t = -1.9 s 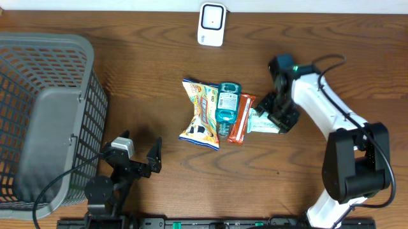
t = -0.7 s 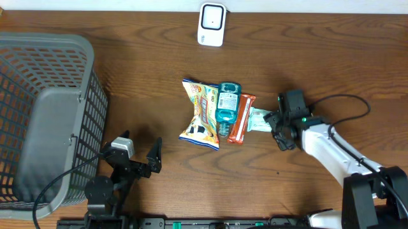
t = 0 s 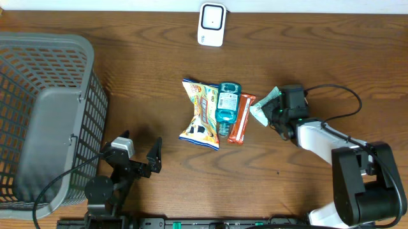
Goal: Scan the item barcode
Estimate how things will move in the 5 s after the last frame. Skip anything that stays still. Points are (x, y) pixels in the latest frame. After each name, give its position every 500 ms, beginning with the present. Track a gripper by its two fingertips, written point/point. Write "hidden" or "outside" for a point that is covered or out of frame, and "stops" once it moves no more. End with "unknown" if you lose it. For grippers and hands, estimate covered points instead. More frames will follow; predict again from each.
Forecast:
pale teal wipes packet: (268, 107) (267, 114) (267, 120) (268, 121) (269, 124) (274, 131) (278, 136) (278, 138) (278, 139) (273, 135) (264, 126)
robot's right gripper: (269, 112)/(269, 112) (264, 120)/(273, 126) (268, 116)/(285, 122) (267, 112)/(267, 112) (263, 114)/(263, 114) (276, 123)/(276, 123) (279, 126)/(279, 126) (280, 127)/(280, 127) (278, 129)/(278, 129) (275, 124)/(275, 125) (260, 116)/(261, 116)

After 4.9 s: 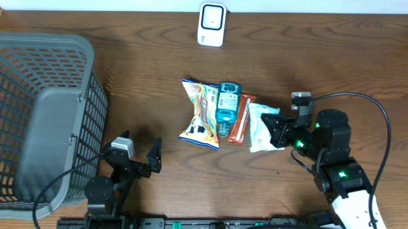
pale teal wipes packet: (265, 128) (260, 120) (254, 113) (247, 99) (232, 54) (205, 8) (205, 8) (211, 10) (310, 13) hidden hidden
robot's right gripper: (264, 115)/(264, 115) (253, 119)/(253, 119) (249, 104)/(249, 104) (247, 89)/(247, 89) (233, 49)/(233, 49) outside outside outside outside (399, 79)/(399, 79) outside

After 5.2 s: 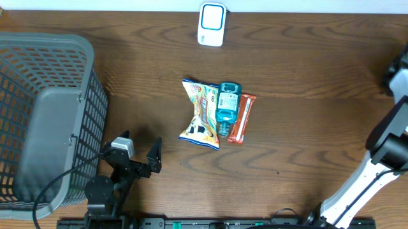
red-orange candy bar: (242, 118) (242, 118) (242, 118) (242, 118) (242, 119) (244, 120) (242, 125) (231, 134) (221, 146) (232, 146) (243, 146)
yellow snack bag: (201, 114) (201, 114) (201, 114) (201, 114) (196, 113) (193, 112) stops
robot's right gripper: (406, 87)/outside (292, 55)/(322, 57) (242, 108)/(269, 106) (235, 123)/(254, 119) (226, 128)/(243, 124) (236, 132)/(246, 129) (241, 136)/(241, 136) (228, 135)/(228, 135) (221, 151)/(221, 151) (238, 148)/(238, 148) (258, 152)/(263, 153)

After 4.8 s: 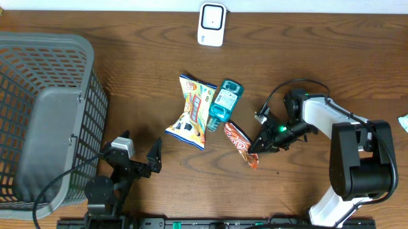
red-orange candy bar: (241, 145) (246, 148) (246, 148) (246, 148) (247, 149) (249, 145) (232, 160) (220, 156) (215, 140) (214, 92) (220, 52)
robot's right gripper: (251, 152)/(251, 152) (258, 143)/(268, 146) (243, 140)/(258, 136) (238, 146)/(253, 140) (242, 152)/(253, 148) (249, 147)/(249, 147) (231, 173)/(231, 173) (219, 161)/(219, 161) (216, 153)/(216, 153) (208, 89)/(208, 89) (219, 57)/(219, 57)

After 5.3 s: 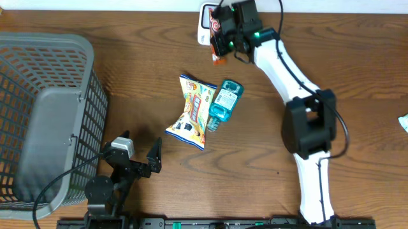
red-orange candy bar: (216, 36) (217, 33) (272, 38) (357, 75) (394, 104) (398, 110) stops
robot's right gripper: (212, 38)/(212, 38) (210, 34)/(210, 34) (267, 37)/(267, 37) (371, 86)/(371, 86) (386, 87)/outside (351, 36)/(373, 62) (256, 55)/(288, 66) (226, 75)/(262, 77) (227, 76)/(263, 77) (226, 83)/(262, 81) (219, 102)/(245, 102)

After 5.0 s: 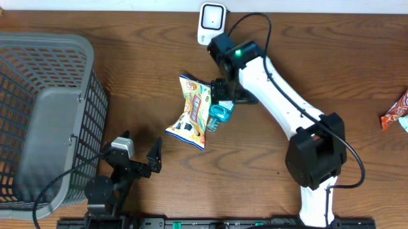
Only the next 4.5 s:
teal mouthwash bottle: (225, 103) (223, 104) (223, 106) (229, 108) (231, 108) (234, 109) (238, 111) (241, 112) (253, 113) (252, 117)
robot's right gripper: (219, 102)/(245, 102) (204, 103)/(227, 103) (211, 120)/(232, 118) (230, 134)/(254, 129) (219, 110)/(249, 109) (222, 113)/(246, 115) (224, 114)/(232, 115) (238, 115)/(245, 115) (243, 116)/(258, 112) (250, 126)/(261, 124)

